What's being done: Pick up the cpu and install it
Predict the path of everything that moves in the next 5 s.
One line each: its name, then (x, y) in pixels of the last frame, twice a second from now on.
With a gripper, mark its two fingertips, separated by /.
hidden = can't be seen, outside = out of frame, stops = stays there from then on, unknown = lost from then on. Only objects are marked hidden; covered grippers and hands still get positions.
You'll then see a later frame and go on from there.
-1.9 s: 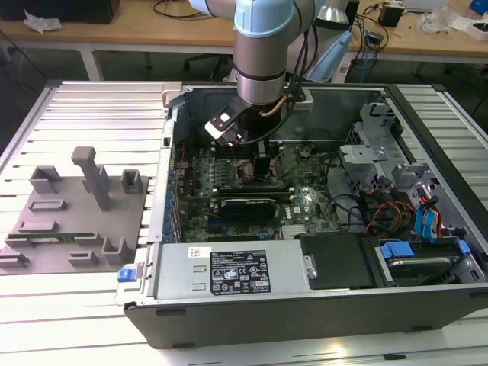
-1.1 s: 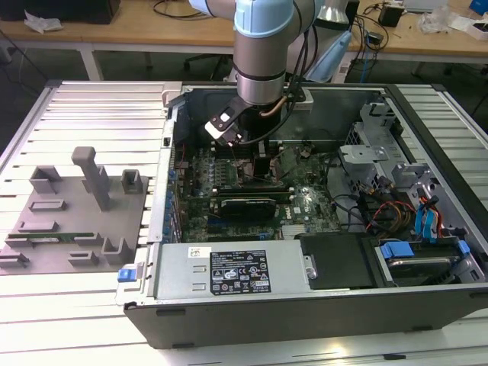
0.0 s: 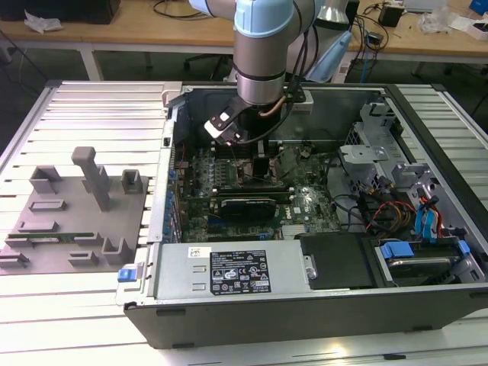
gripper: (257, 181)/(256, 164) (257, 181)/(256, 164) (257, 181)/(256, 164) (257, 181)/(256, 164) (257, 182)/(256, 163) (258, 179)/(256, 160) (258, 179)/(256, 159) (257, 177)/(256, 163) (257, 172)/(256, 168) stops

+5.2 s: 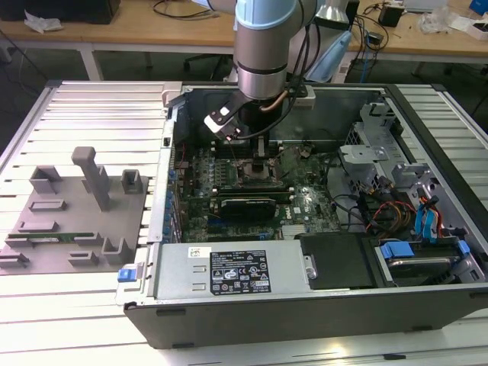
gripper: (257, 170)/(257, 170) (256, 170)/(256, 170) (258, 170)/(258, 170) (257, 171)/(257, 171) (257, 172)/(257, 171) (257, 172)/(257, 172) (257, 172)/(257, 172) (257, 168)/(257, 168) (258, 163)/(258, 162) stops

